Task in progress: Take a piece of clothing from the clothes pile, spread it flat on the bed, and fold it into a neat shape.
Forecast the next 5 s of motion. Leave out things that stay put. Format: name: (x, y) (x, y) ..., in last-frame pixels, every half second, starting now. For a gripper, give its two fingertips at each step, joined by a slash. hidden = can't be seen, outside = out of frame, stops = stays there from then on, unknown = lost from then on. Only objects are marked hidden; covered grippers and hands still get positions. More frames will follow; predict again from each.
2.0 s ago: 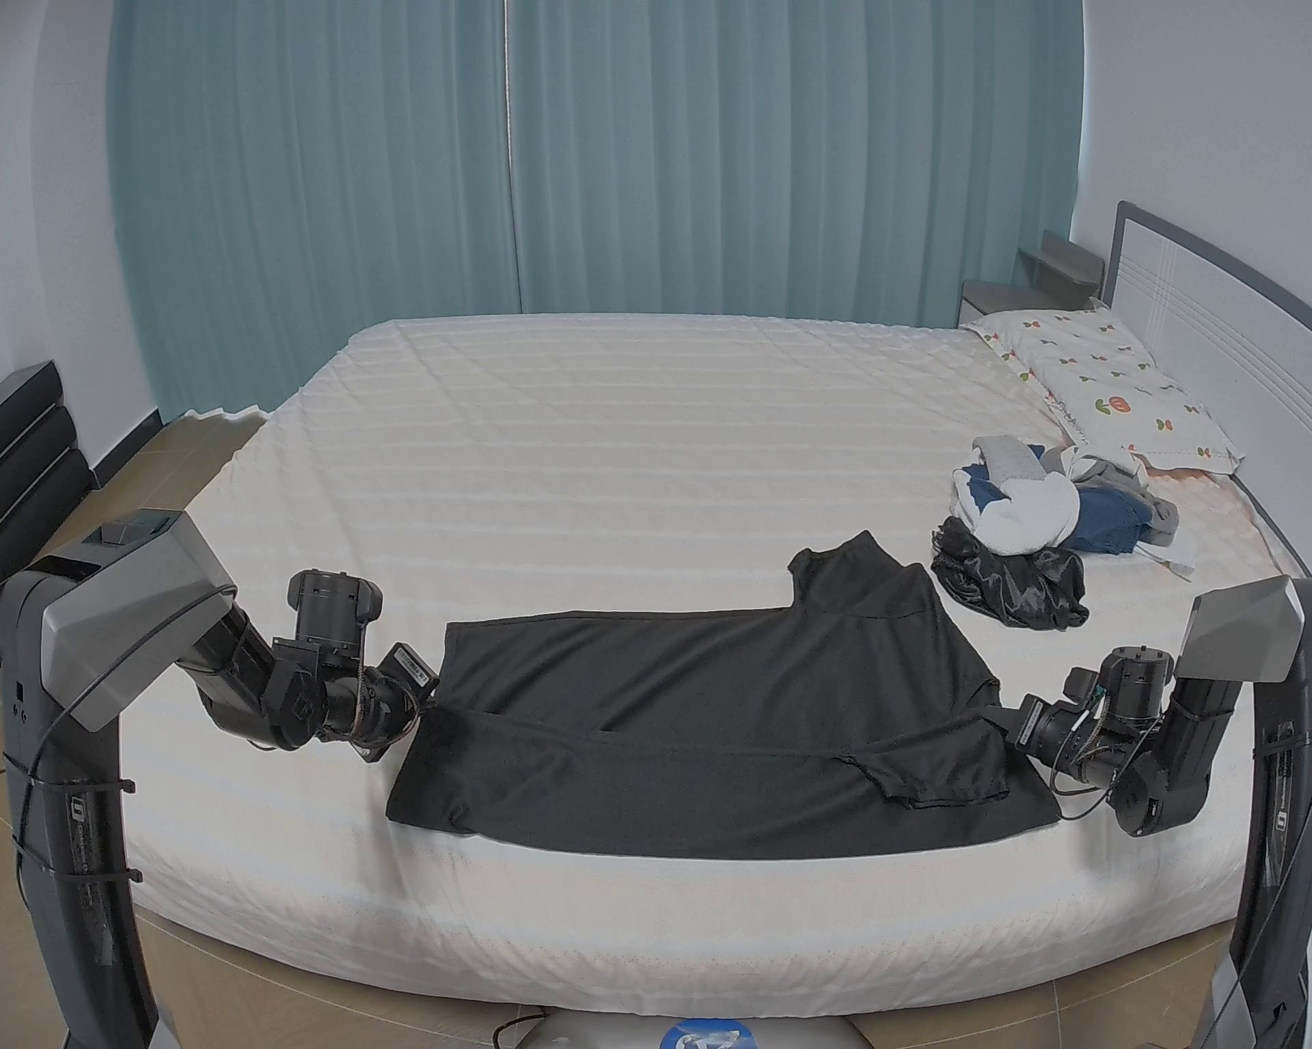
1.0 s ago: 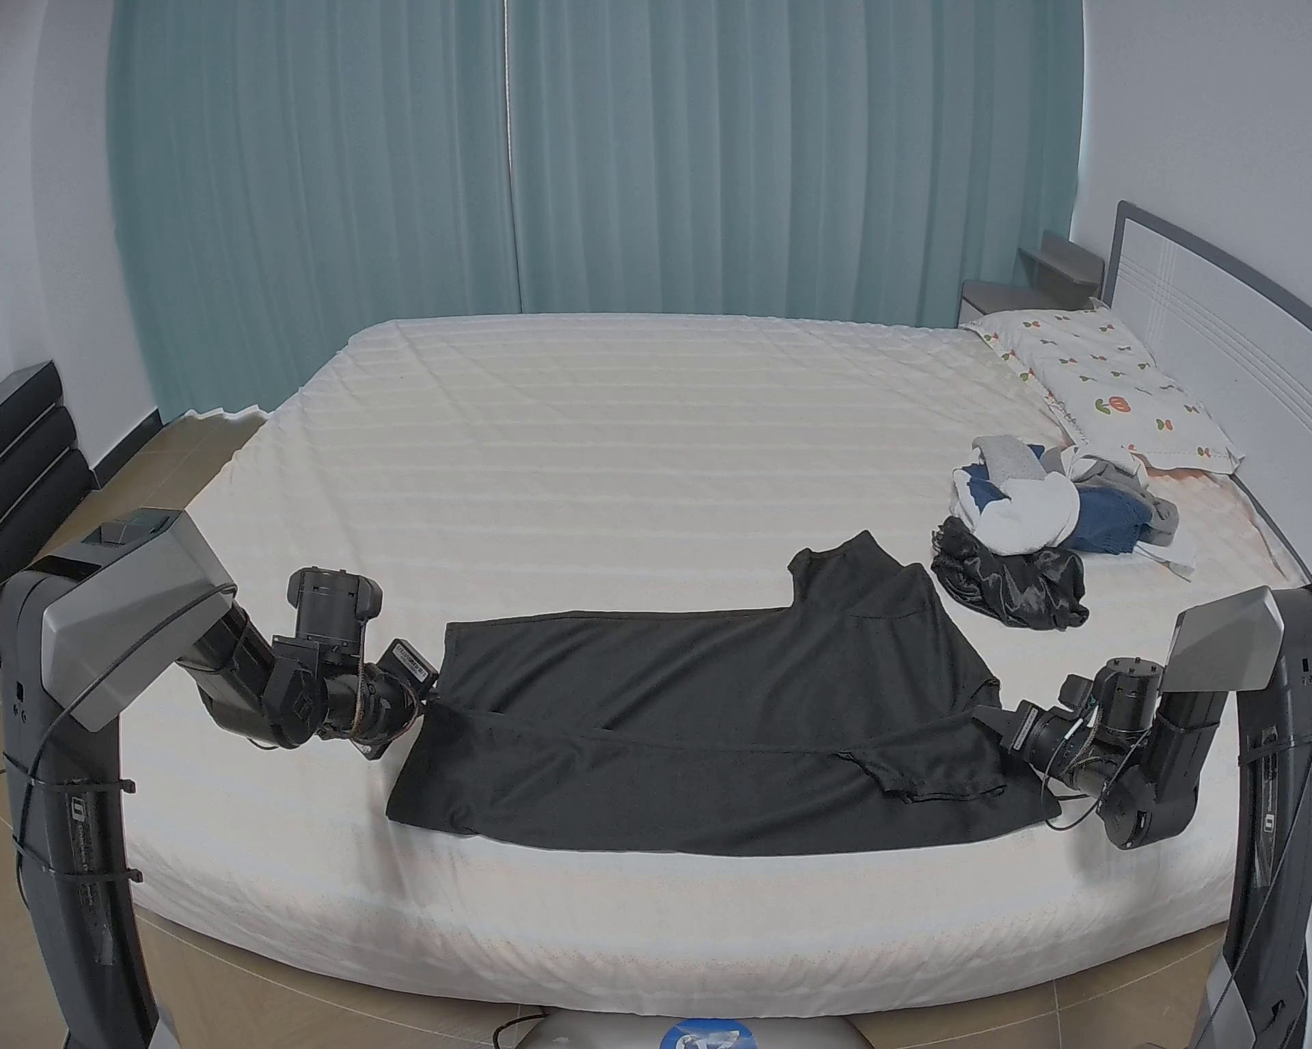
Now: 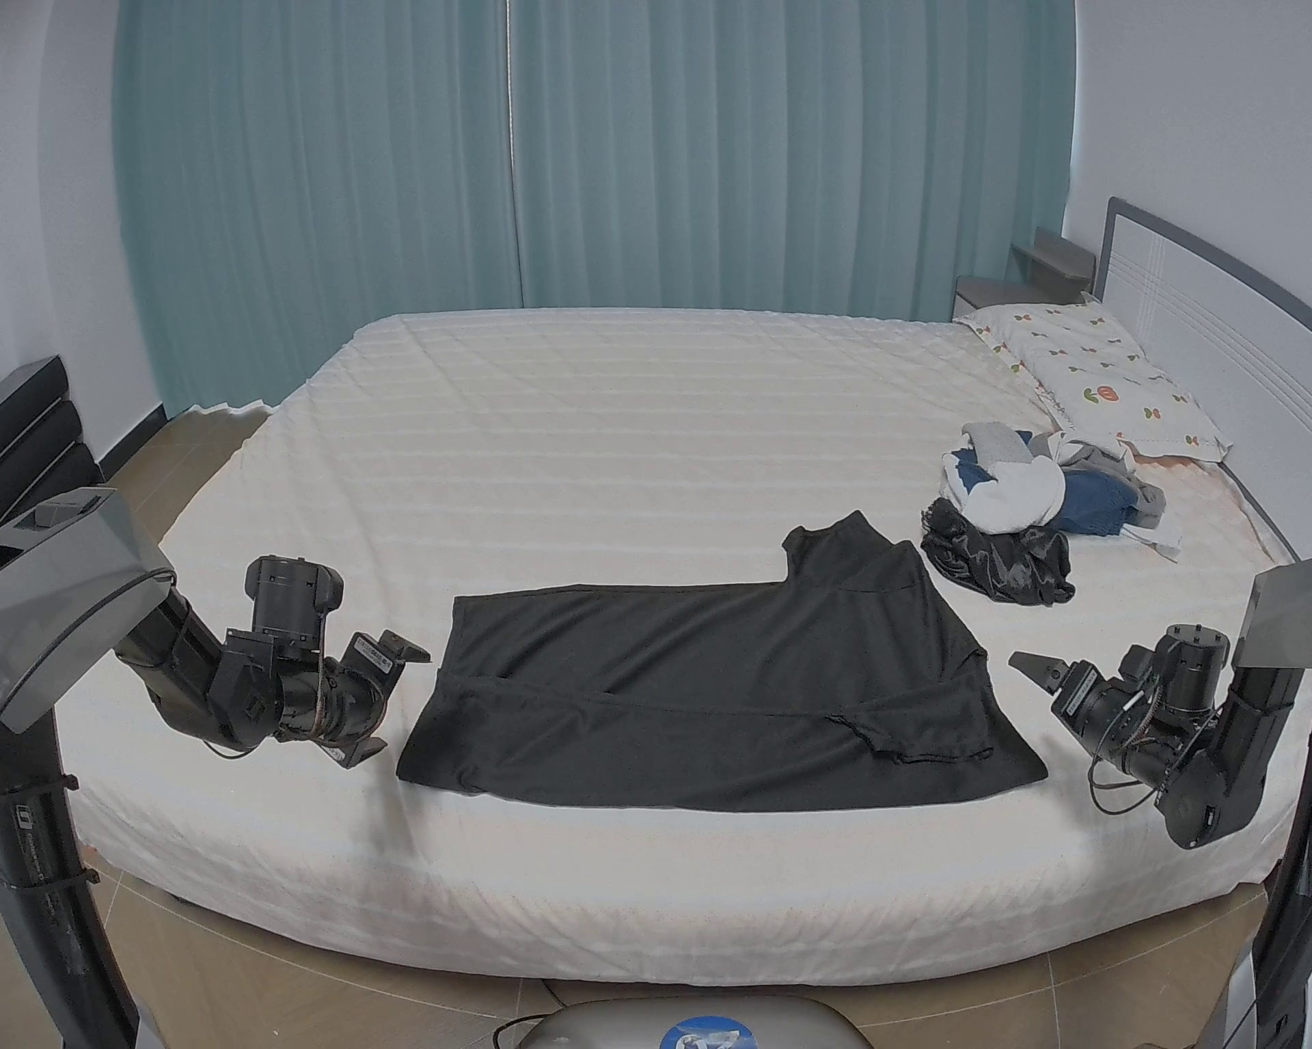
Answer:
robot's left gripper: (385, 744)/(428, 663) (417, 784)/(470, 706) (421, 775)/(480, 706) (443, 751)/(450, 743) (437, 747)/(439, 743) (436, 749)/(439, 745) (434, 752)/(437, 748) (419, 758)/(422, 754) (408, 789)/(411, 785) (400, 814)/(417, 800) (354, 834)/(427, 779)
robot's right gripper: (1018, 656)/(1057, 704) (983, 697)/(1015, 759) (958, 718)/(995, 776) (950, 734)/(991, 791) (942, 733)/(986, 790) (937, 701)/(978, 760) (955, 730)/(958, 734) (981, 731)/(983, 735) (990, 761)/(993, 765) (985, 772)/(992, 780) (983, 740)/(1036, 789)

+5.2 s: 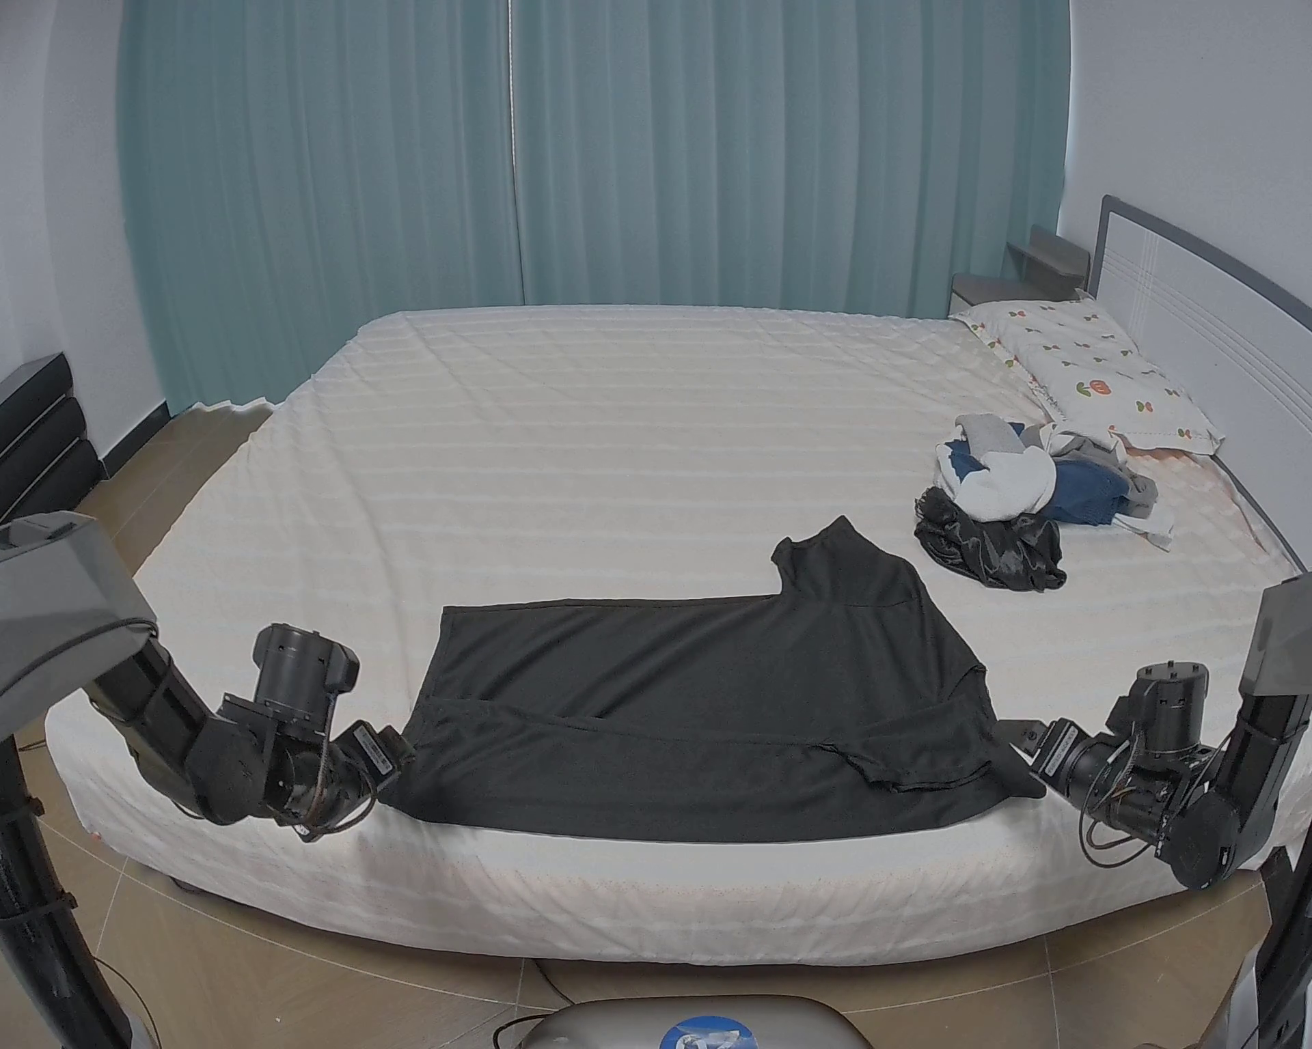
robot's left gripper: (339, 807)/(411, 748) (369, 711)/(437, 654) (402, 691)/(468, 650) (410, 708)/(475, 669) (424, 699)/(428, 697) (418, 703)/(421, 700) (413, 692)/(417, 690) (409, 691)/(413, 688) (409, 691)/(413, 689) (407, 688)/(411, 686) (393, 684)/(397, 681)
robot's right gripper: (1005, 713)/(1060, 758) (996, 661)/(1041, 706) (964, 656)/(1008, 696) (950, 676)/(995, 715) (949, 681)/(995, 719) (951, 678)/(998, 712) (939, 682)/(988, 709) (929, 666)/(977, 691) (925, 679)/(970, 700) (963, 680)/(965, 681) (985, 678)/(987, 679)

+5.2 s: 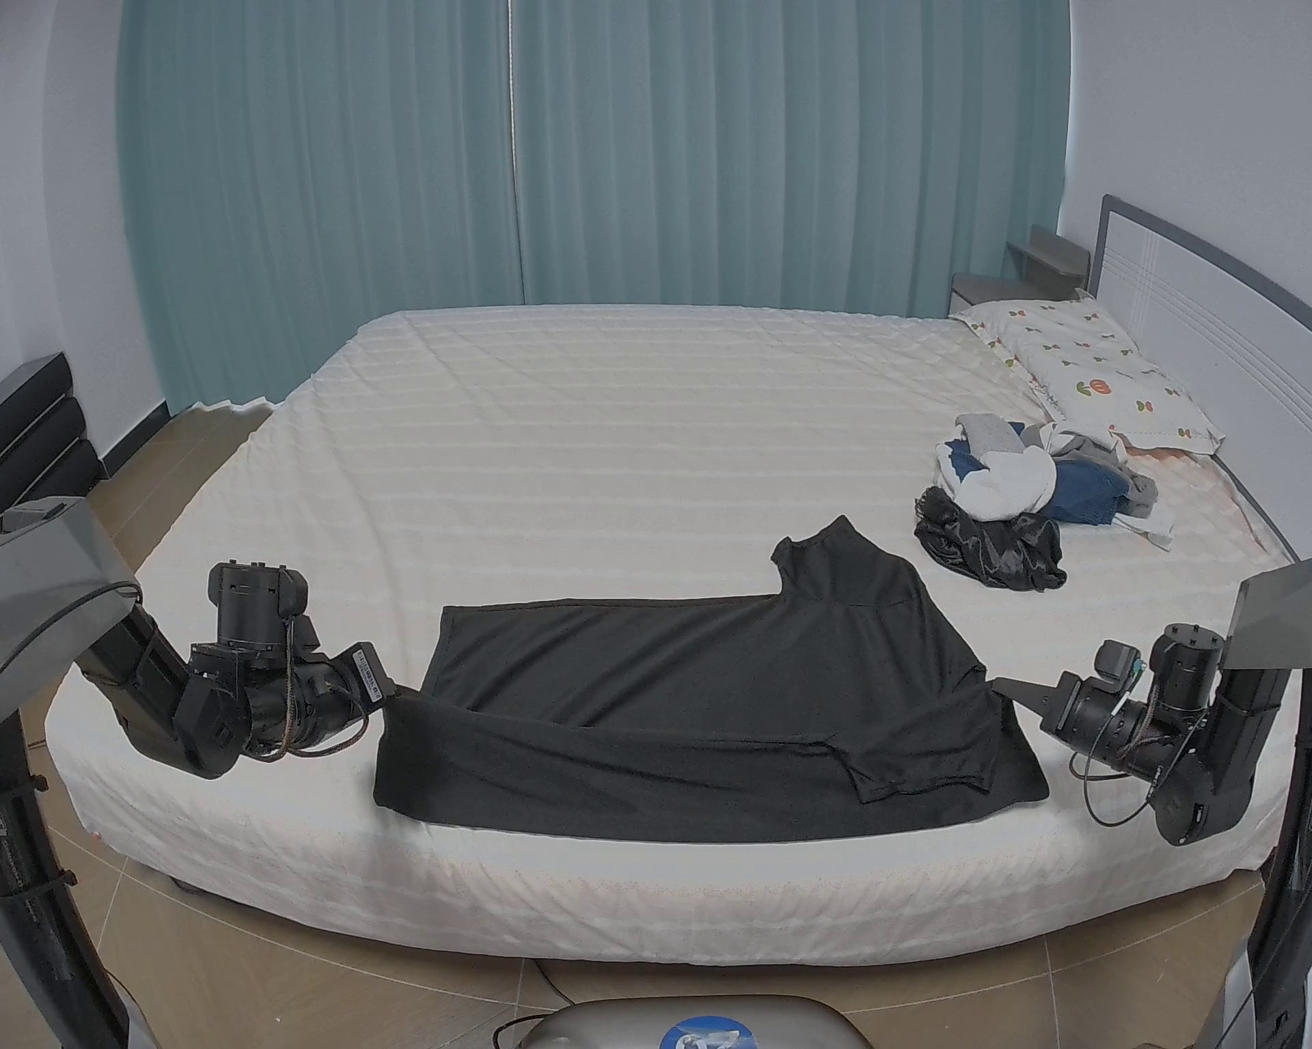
robot's left gripper: (387, 688)/(391, 686) (374, 715)/(378, 713) (360, 737)/(365, 735) (357, 753)/(362, 752) (370, 740)/(375, 738) (391, 713)/(395, 710) (411, 726)/(415, 723) (410, 724)/(413, 721) (408, 724)/(412, 721) (385, 748)/(443, 703) (366, 739)/(420, 679)
robot's right gripper: (1004, 675)/(1006, 676) (1039, 675)/(1040, 676) (1046, 690)/(1047, 691) (1046, 723)/(1047, 723) (1031, 714)/(1033, 714) (1016, 703)/(1018, 704) (996, 701)/(998, 702) (989, 692)/(992, 693) (977, 695)/(980, 696) (958, 687)/(999, 704) (992, 647)/(1021, 686)

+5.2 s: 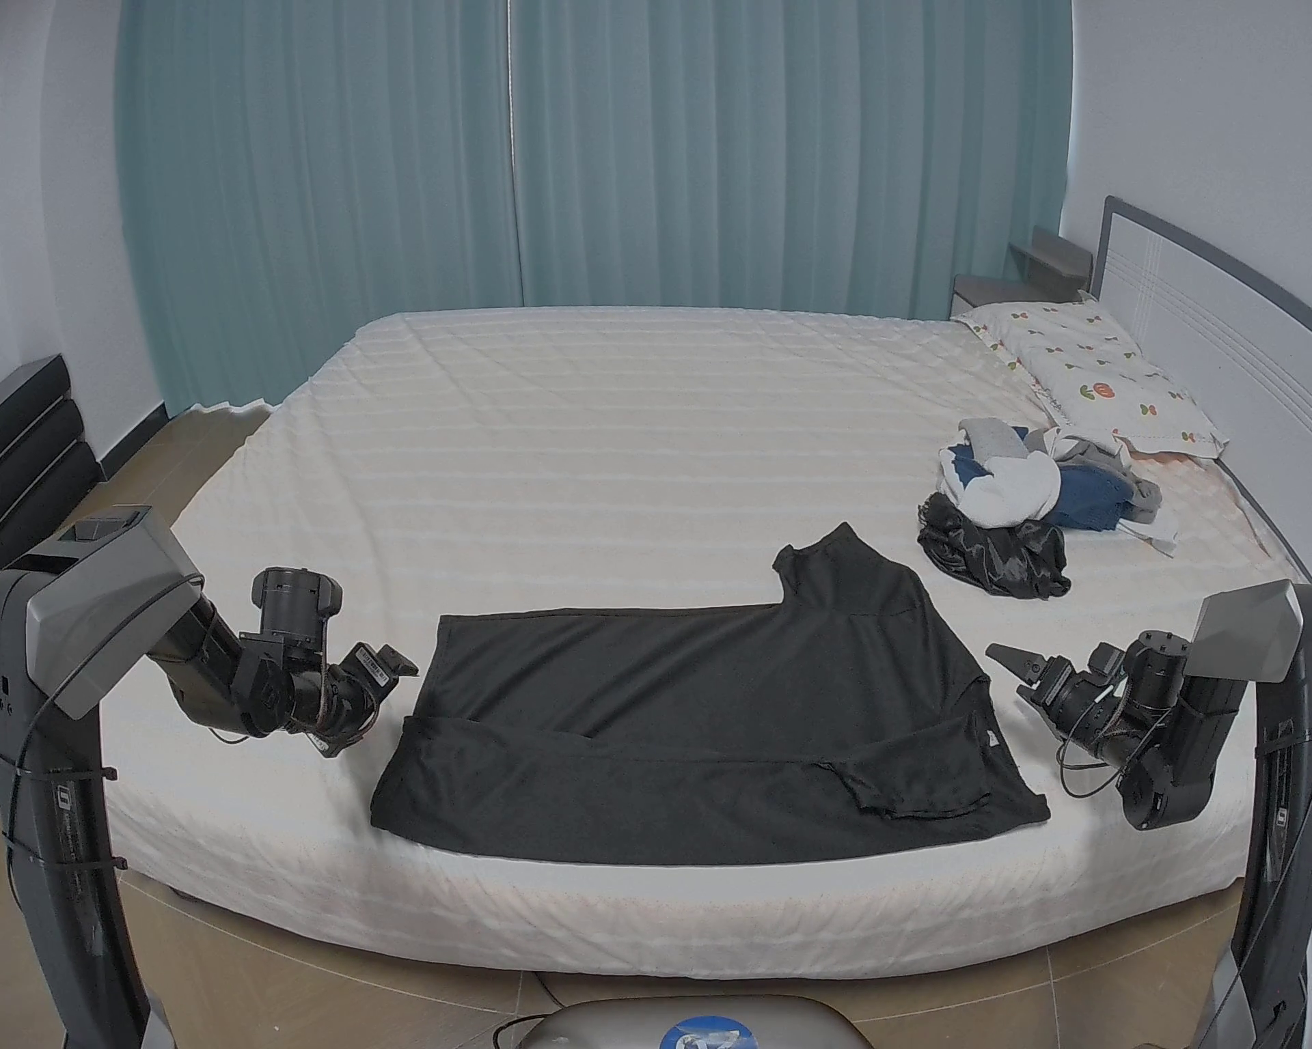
black T-shirt: (724, 723) (709, 735) (695, 747) (689, 751) (689, 749) stops
robot's left gripper: (363, 732)/(417, 670) (365, 723)/(418, 660) (368, 712)/(420, 648) (350, 669)/(397, 603) (379, 641)/(427, 585) (392, 657)/(441, 604) (415, 636)/(420, 630) (398, 614)/(401, 610) (391, 616)/(394, 612) stops
robot's right gripper: (995, 643)/(1023, 682) (994, 642)/(1023, 682) (993, 644)/(1021, 683) (991, 660)/(1020, 699) (979, 667)/(1009, 706) (966, 666)/(997, 704) (958, 667)/(990, 704) (916, 626)/(959, 662) (866, 571)/(925, 599) (853, 575)/(915, 599) (890, 598)/(894, 600)

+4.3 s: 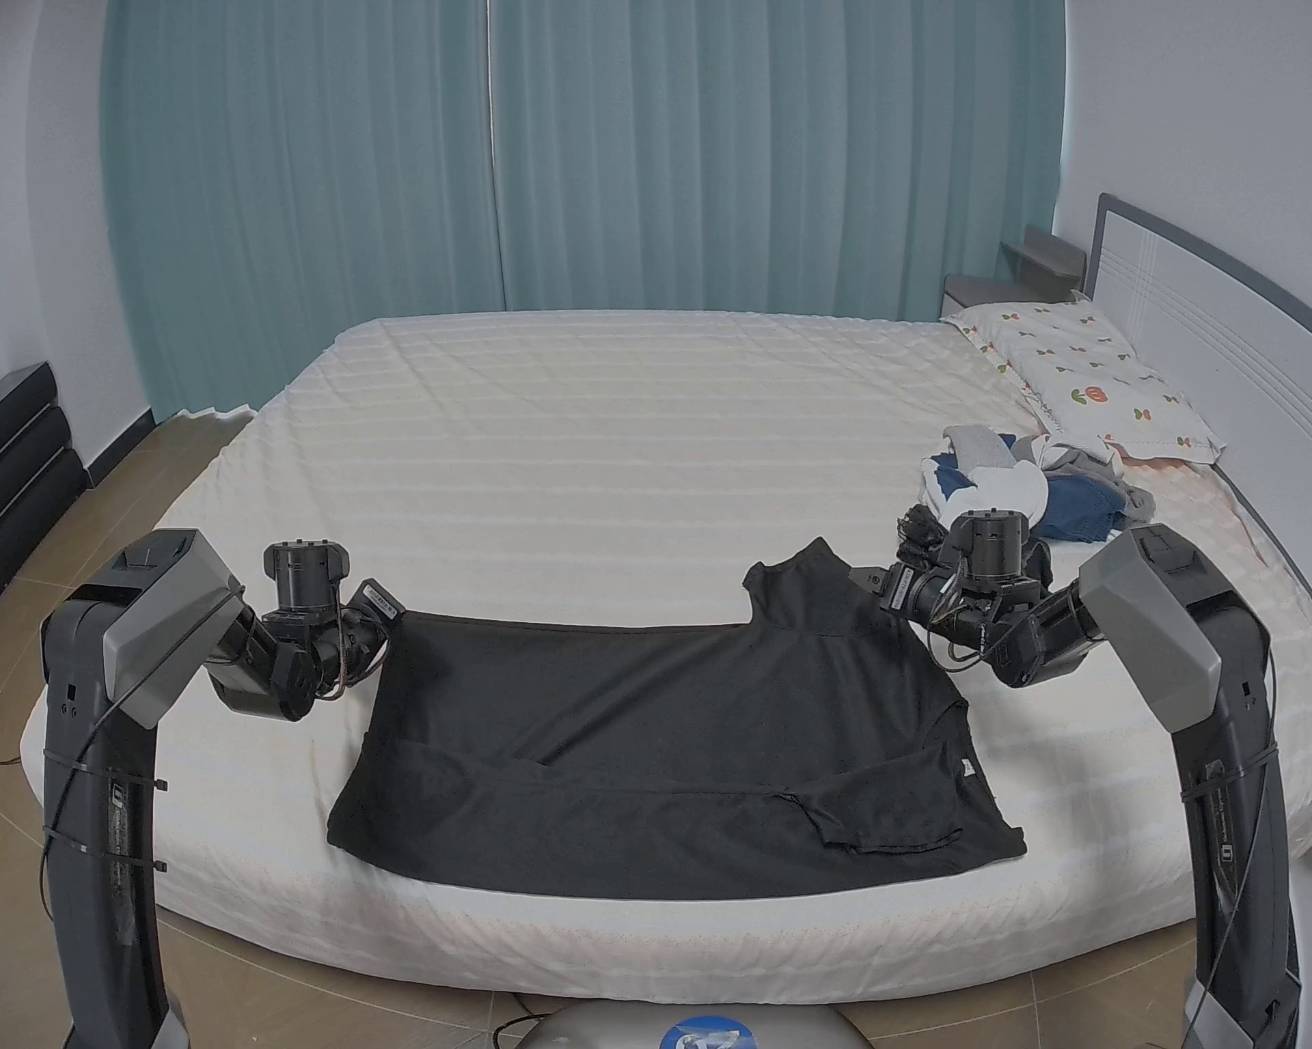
black T-shirt: (683, 742) (683, 742) (682, 741) (677, 740) (674, 741) (675, 754) (677, 768) (679, 776) (683, 783) stops
robot's left gripper: (392, 619)/(394, 616) (391, 622)/(393, 619) (390, 619)/(392, 615) (379, 611)/(381, 608) (369, 605)/(372, 601) (369, 622)/(371, 618) (372, 641)/(374, 638) (366, 668)/(369, 666) (362, 699)/(365, 698) (363, 727)/(366, 726) (359, 740)/(374, 737)
robot's right gripper: (857, 567)/(920, 592) (881, 591)/(896, 597) (899, 593)/(902, 595) (925, 587)/(928, 589) (945, 572)/(947, 574) (941, 601)/(944, 603) (950, 634)/(953, 637) (960, 673)/(962, 675) (962, 703)/(965, 704) (969, 732)/(971, 733) (956, 738)/(975, 744)

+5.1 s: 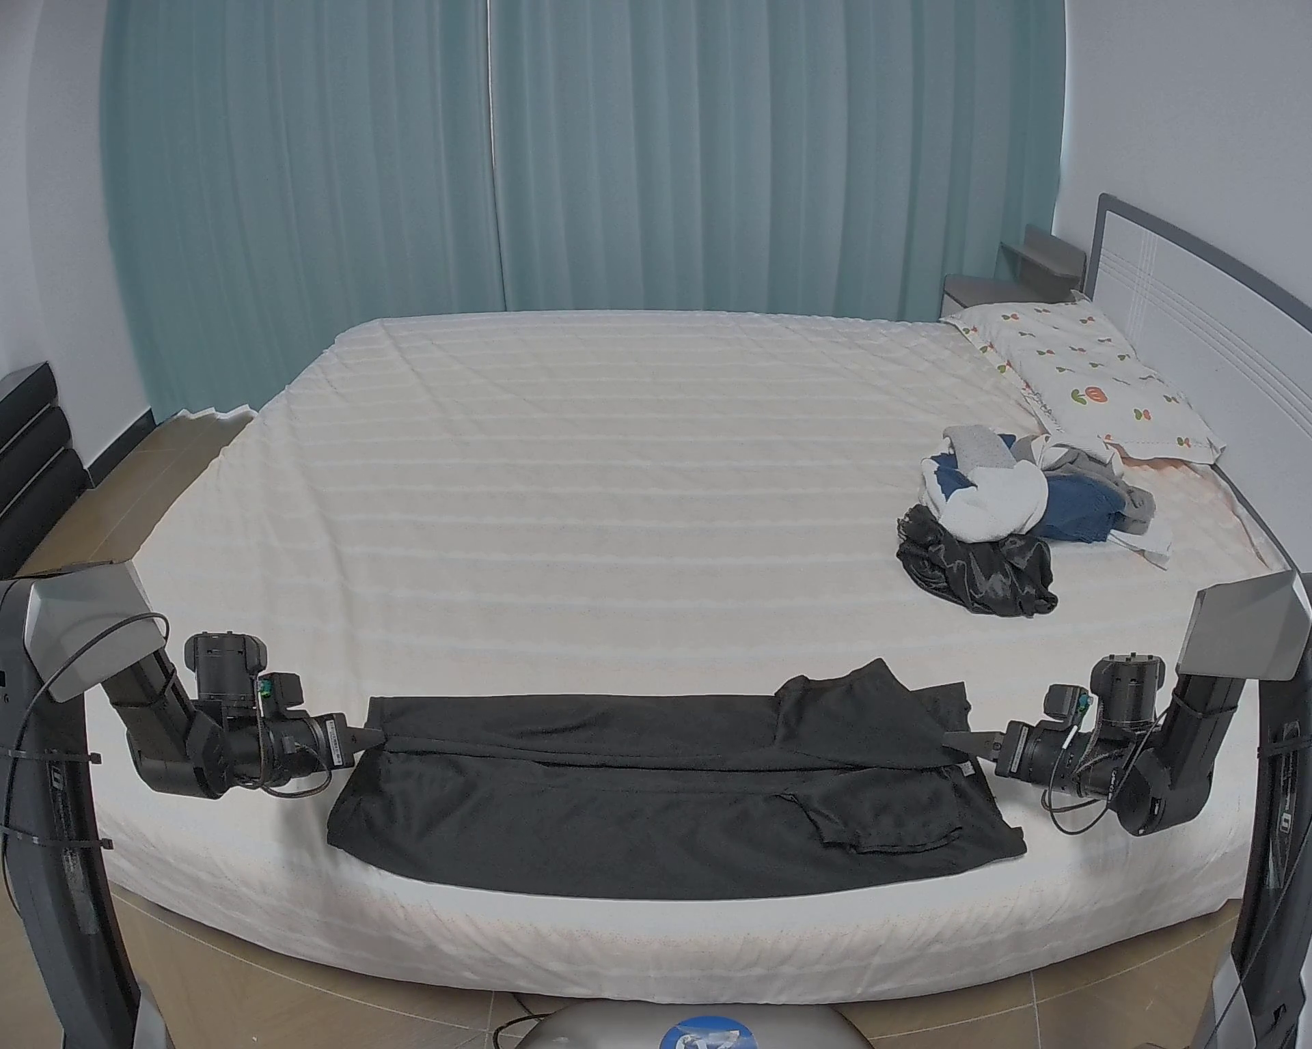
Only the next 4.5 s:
robot's left gripper: (347, 741)/(385, 734) (322, 716)/(380, 694) (360, 722)/(418, 682) (364, 710)/(420, 663) (389, 691)/(397, 685) (388, 691)/(391, 688) (388, 693)/(391, 690) (378, 686)/(381, 683) (375, 672)/(377, 669) (371, 661)/(374, 658)
robot's right gripper: (948, 728)/(984, 740) (958, 688)/(997, 715) (954, 661)/(986, 700) (944, 660)/(977, 700) (936, 659)/(972, 699) (936, 656)/(973, 696) (934, 665)/(957, 689) (960, 671)/(962, 673) (969, 650)/(971, 652) (969, 643)/(971, 645)

